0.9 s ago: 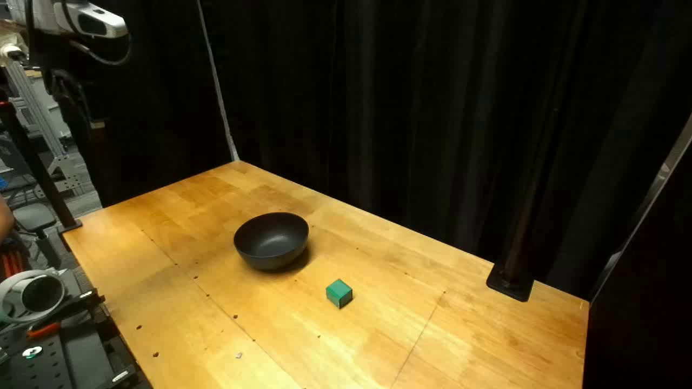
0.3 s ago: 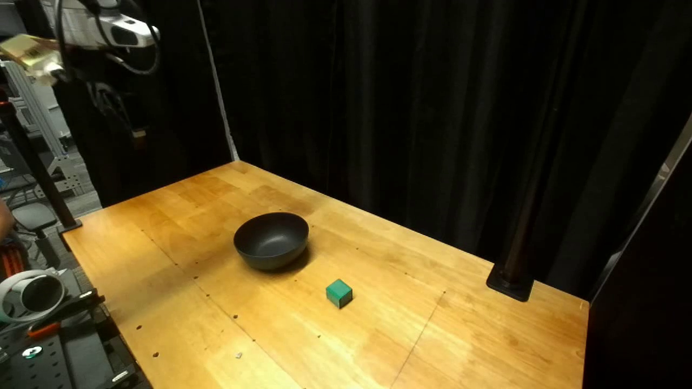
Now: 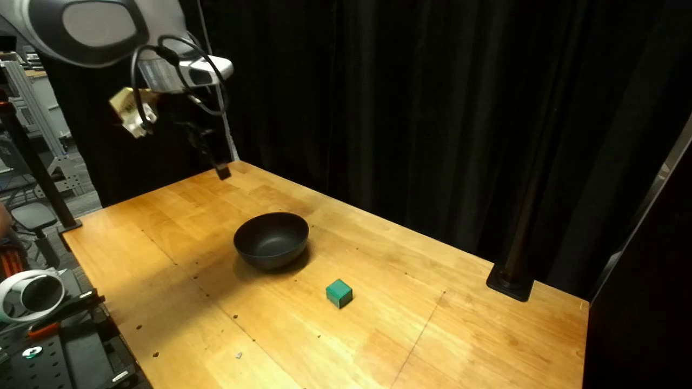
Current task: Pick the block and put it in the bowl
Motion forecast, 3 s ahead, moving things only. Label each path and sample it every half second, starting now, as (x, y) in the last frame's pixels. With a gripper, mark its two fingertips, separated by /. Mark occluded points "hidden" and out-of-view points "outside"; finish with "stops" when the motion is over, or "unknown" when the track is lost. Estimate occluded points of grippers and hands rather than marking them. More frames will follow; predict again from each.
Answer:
green block: (339, 293) (339, 293) (339, 293) (339, 294) (329, 279) (302, 241) (275, 202)
gripper: (228, 178)/(211, 164) (322, 230)/(310, 207) (343, 276)/(345, 244) (333, 304)/(341, 271) (336, 313)/(342, 291) (338, 281)/(343, 266) (274, 215)/(281, 203)

